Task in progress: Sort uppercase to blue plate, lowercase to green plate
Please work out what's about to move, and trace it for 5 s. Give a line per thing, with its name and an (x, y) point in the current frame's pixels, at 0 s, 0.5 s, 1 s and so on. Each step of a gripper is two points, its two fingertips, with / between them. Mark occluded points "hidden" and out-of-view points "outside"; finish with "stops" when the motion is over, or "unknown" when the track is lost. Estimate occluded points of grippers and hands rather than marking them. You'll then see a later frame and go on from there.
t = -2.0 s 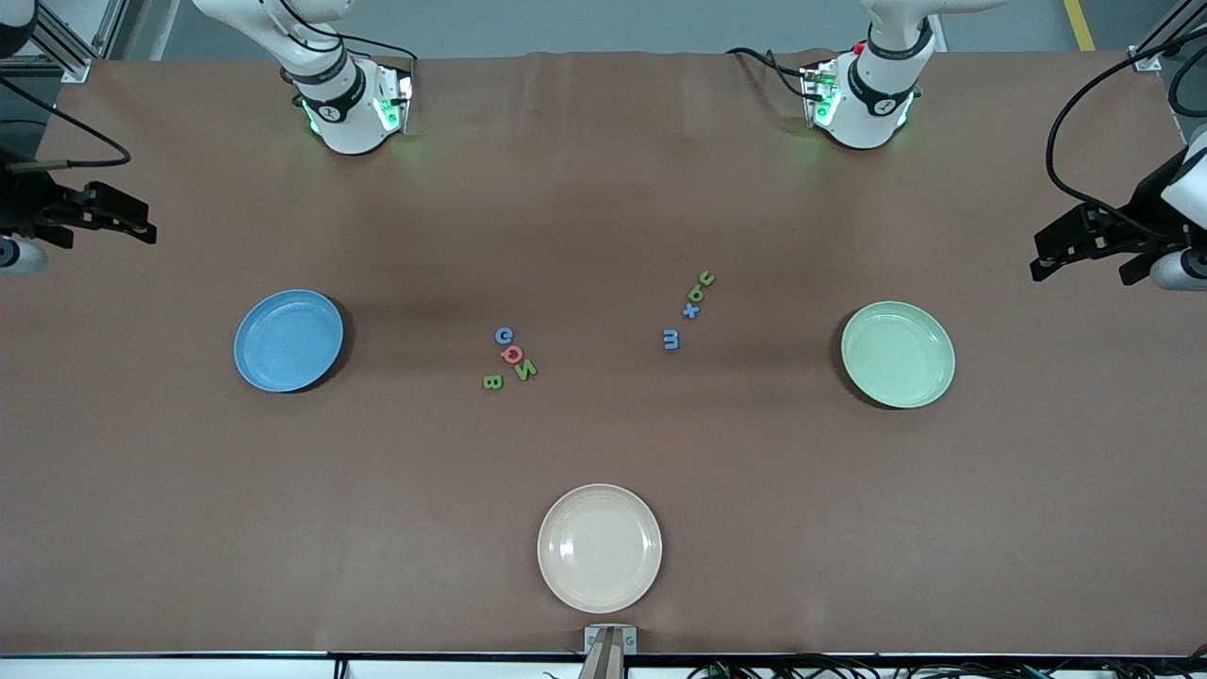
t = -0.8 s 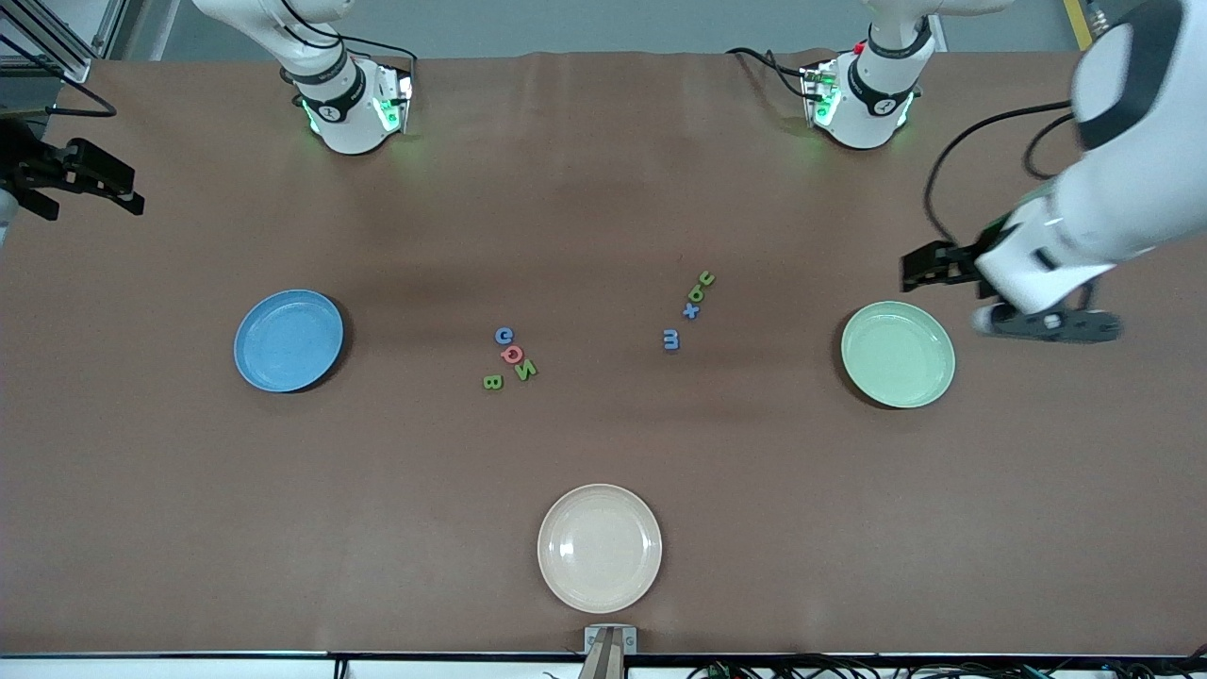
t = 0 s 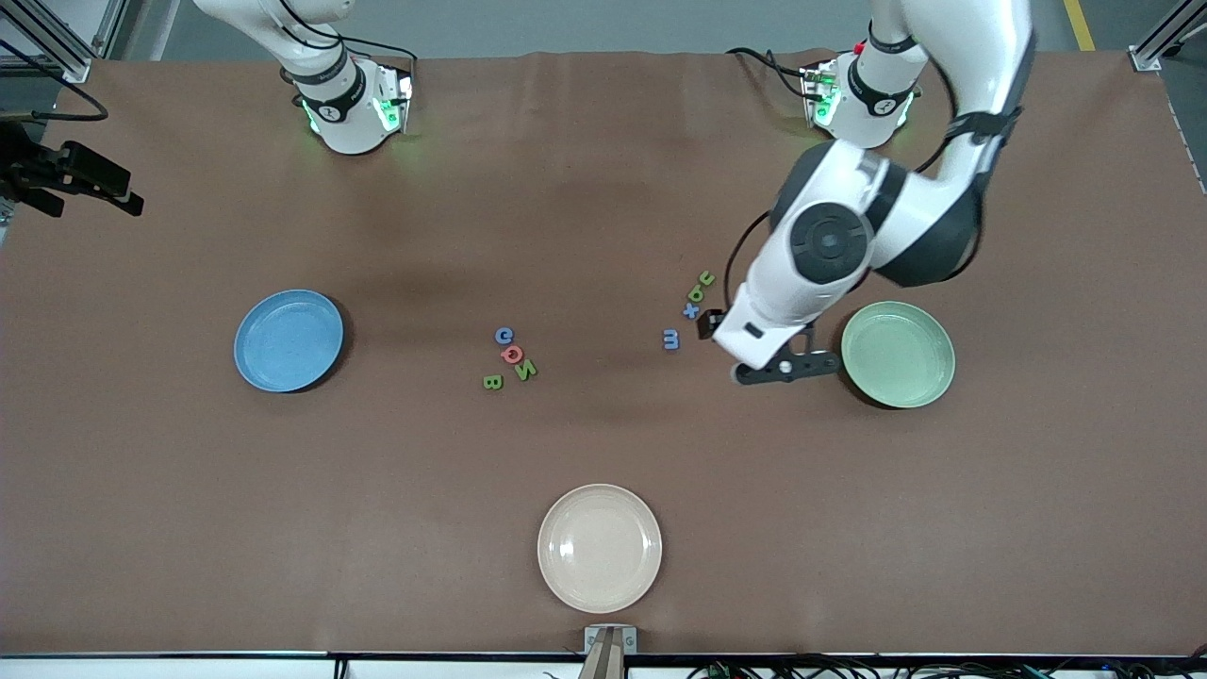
robot's left gripper: (714, 336)/(772, 328) (672, 348)/(725, 340) (649, 348)/(699, 343) (647, 348)/(690, 342) (654, 343)/(684, 339) (660, 342)/(673, 341) (670, 353)/(684, 351) (753, 351)/(768, 351) (830, 337)/(845, 339) (866, 336)/(881, 339) (882, 331)/(896, 335)
robot's right gripper: (68, 212)/(141, 210) (70, 210)/(145, 208) (62, 213)/(139, 212) (63, 214)/(139, 213) (59, 212)/(135, 211) (62, 236)/(138, 236) (112, 296)/(180, 297) (222, 332)/(283, 339) (371, 357)/(426, 363) (428, 369)/(472, 374) (465, 376)/(503, 380)

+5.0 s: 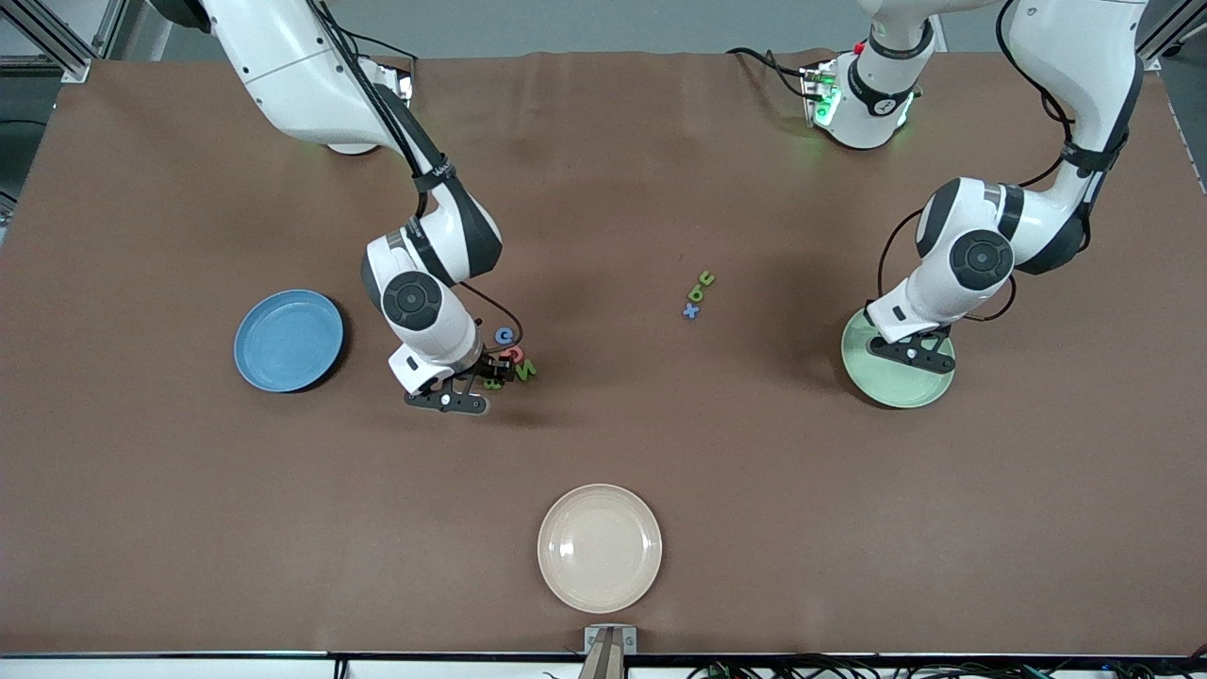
robot's left gripper: (882, 331)/(896, 335) (876, 329)/(897, 334) (839, 324)/(888, 339) (756, 324)/(806, 338) (690, 316)/(739, 328) (658, 305)/(700, 316) (666, 308)/(700, 319) (672, 308)/(701, 317) (680, 311)/(693, 315) (684, 317)/(696, 320) (738, 336)/(751, 340)
robot's right gripper: (464, 376)/(503, 380) (469, 381)/(504, 384) (475, 381)/(507, 384) (476, 381)/(506, 384) (482, 385)/(500, 386) (454, 381)/(473, 381) (330, 376)/(349, 372) (278, 351)/(296, 347) (257, 347)/(300, 338) (304, 339)/(354, 341) (322, 325)/(373, 338)

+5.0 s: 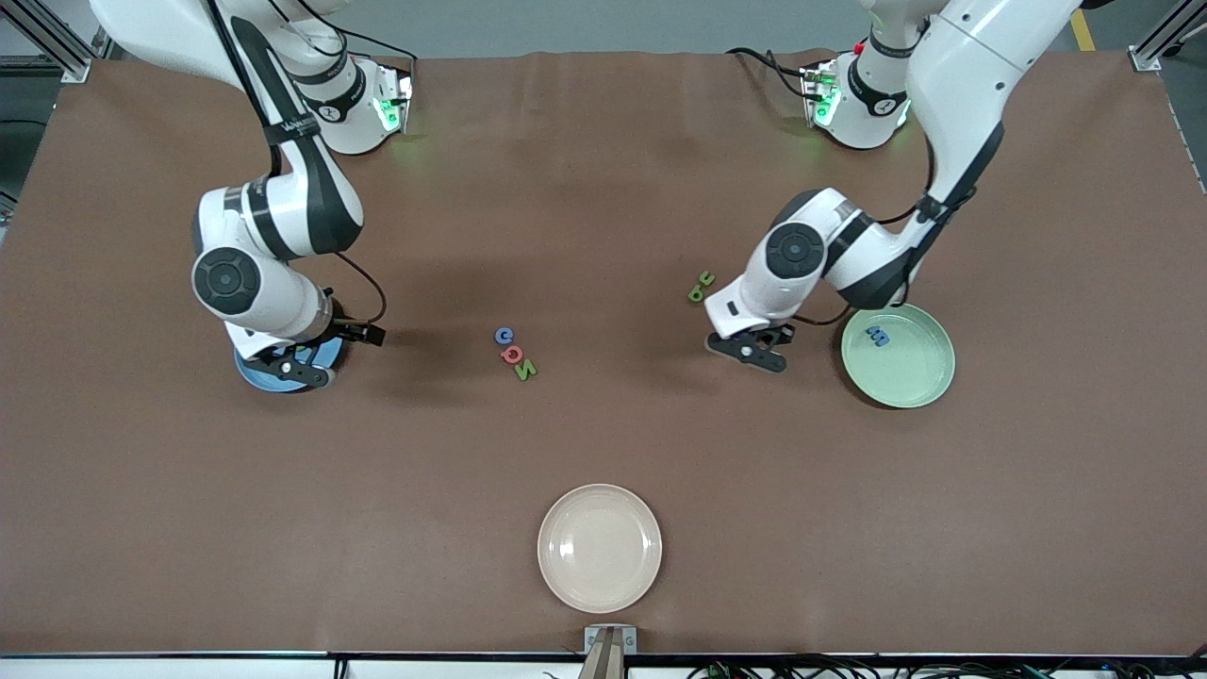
robot's left gripper: (737, 336)/(750, 340) (813, 340)/(825, 346) (879, 343)/(891, 350) (901, 340)/(912, 348) (894, 335)/(919, 354) (840, 326)/(886, 352) (736, 304)/(786, 316) (680, 289)/(728, 299) (678, 287)/(713, 296) (681, 292)/(706, 299) (686, 298)/(700, 301)
robot's right gripper: (323, 325)/(374, 338) (332, 303)/(376, 334) (377, 291)/(411, 332) (390, 308)/(421, 348) (429, 299)/(454, 338) (453, 314)/(470, 341) (468, 320)/(484, 346) (484, 317)/(501, 343) (486, 326)/(503, 352) (481, 332)/(498, 358) (469, 331)/(486, 358)

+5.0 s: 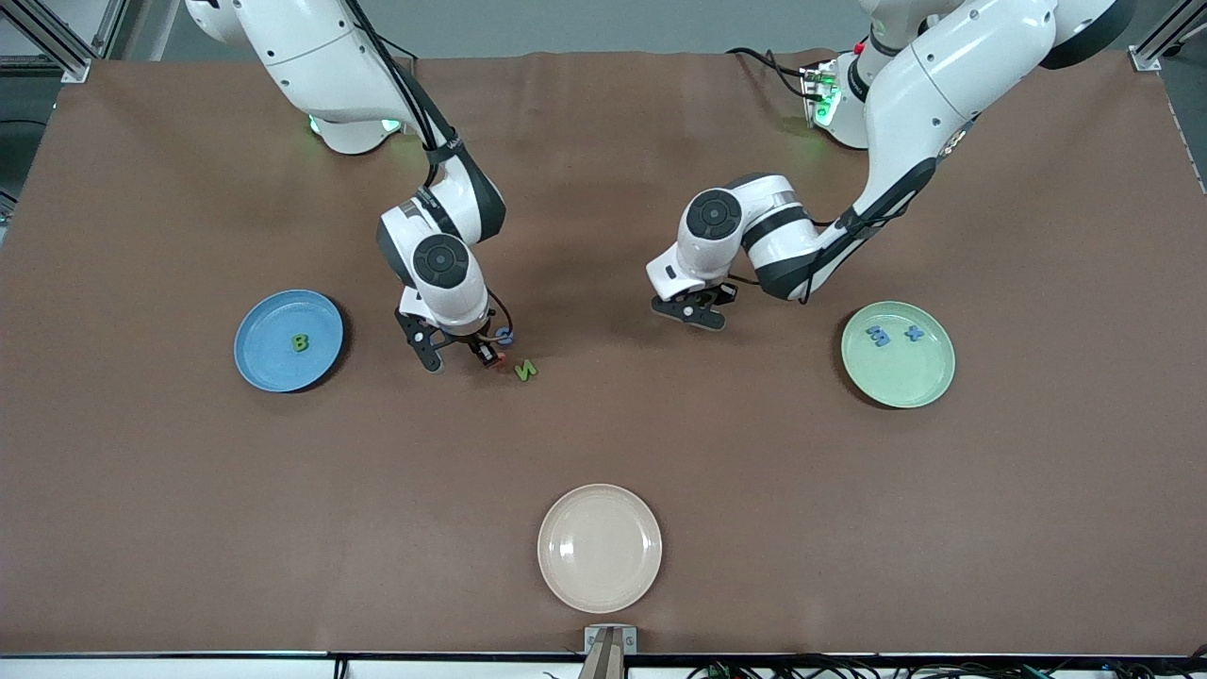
robot's left gripper: (686, 297)/(700, 301) (692, 310)/(706, 314) (760, 318)/(775, 324) (851, 328)/(865, 336) (898, 340)/(912, 349) (907, 356)/(921, 365) (908, 363)/(921, 373) (897, 355)/(930, 378) (850, 343)/(897, 368) (753, 316)/(801, 332) (700, 283)/(745, 299)
robot's right gripper: (469, 331)/(486, 358) (467, 329)/(485, 355) (478, 329)/(495, 356) (485, 328)/(502, 355) (488, 327)/(505, 353) (491, 326)/(507, 351) (495, 325)/(510, 349) (502, 329)/(511, 343) (467, 312)/(478, 326) (334, 290)/(351, 302) (235, 283)/(253, 292)

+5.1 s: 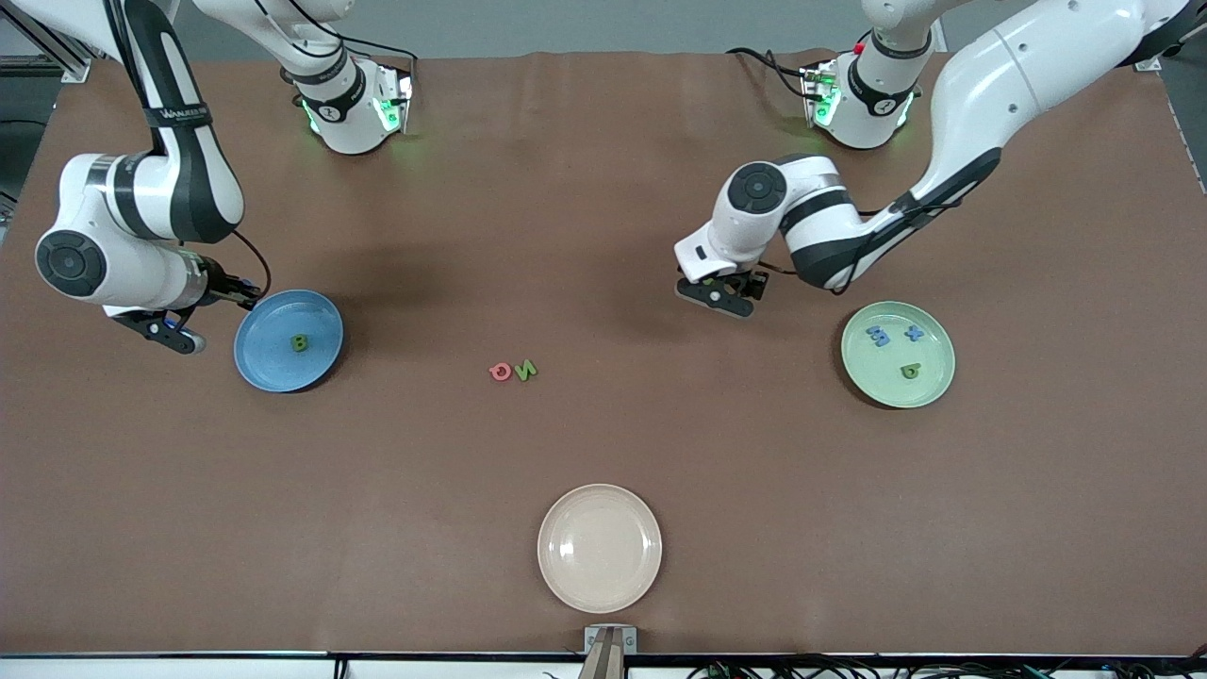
robot's left gripper: (695, 281)/(739, 297) (694, 276)/(727, 288) (690, 272)/(719, 284) (693, 274)/(720, 285) (698, 277)/(714, 283) (700, 279)/(713, 284) (733, 299)/(746, 305) (809, 310)/(822, 317) (877, 319)/(890, 328) (901, 333)/(914, 342) (898, 330)/(910, 339)
robot's right gripper: (236, 283)/(254, 293) (264, 294)/(287, 305) (268, 296)/(310, 320) (348, 306)/(379, 343) (432, 335)/(447, 380) (484, 358)/(491, 402) (495, 360)/(500, 399) (505, 358)/(510, 389) stops

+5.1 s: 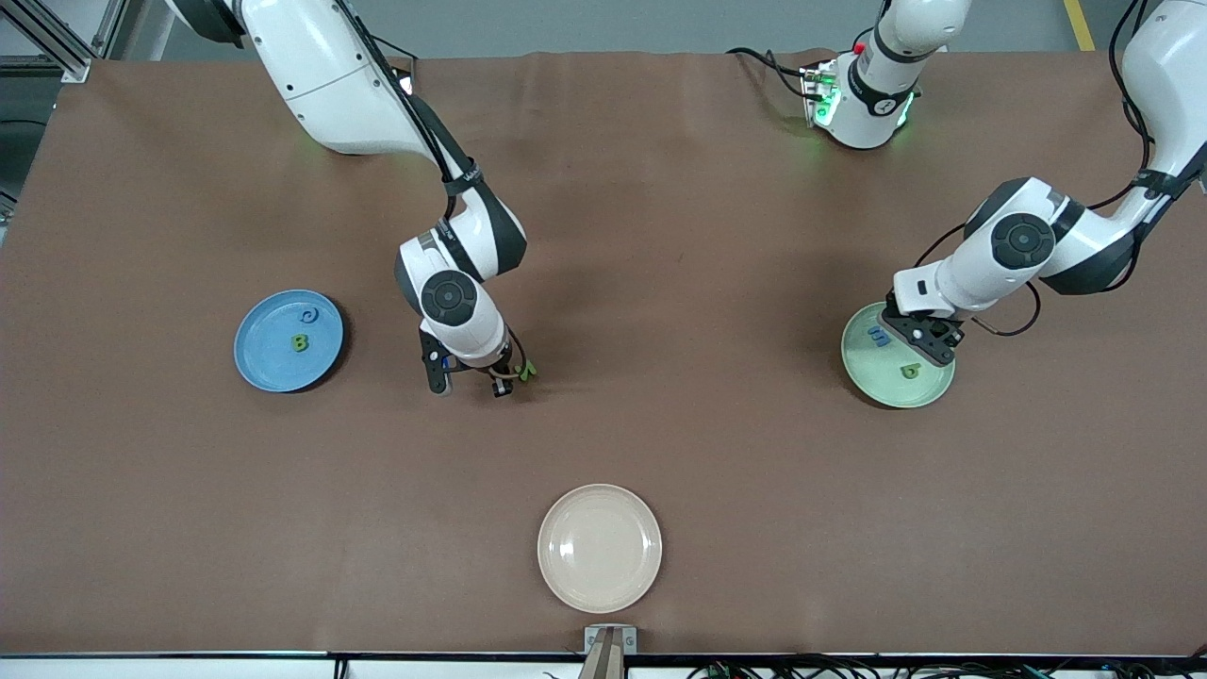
red uppercase Q: (500, 372) hidden hidden hidden (307, 323) hidden (309, 324) stops
robot's left gripper: (896, 329)/(909, 338) (890, 320)/(905, 331) (883, 313)/(924, 341) (892, 325)/(936, 350) (885, 341)/(931, 365) (864, 349)/(910, 372) (857, 341)/(903, 361) (857, 337)/(905, 355) (866, 331)/(917, 349) (890, 336)/(947, 352) (964, 315)/(1031, 331)
robot's right gripper: (503, 363)/(508, 380) (464, 344)/(472, 360) (351, 324)/(362, 339) (316, 313)/(329, 326) (290, 303)/(316, 332) (341, 303)/(370, 342) (423, 319)/(446, 360) (487, 340)/(509, 380) (503, 343)/(530, 379) stops

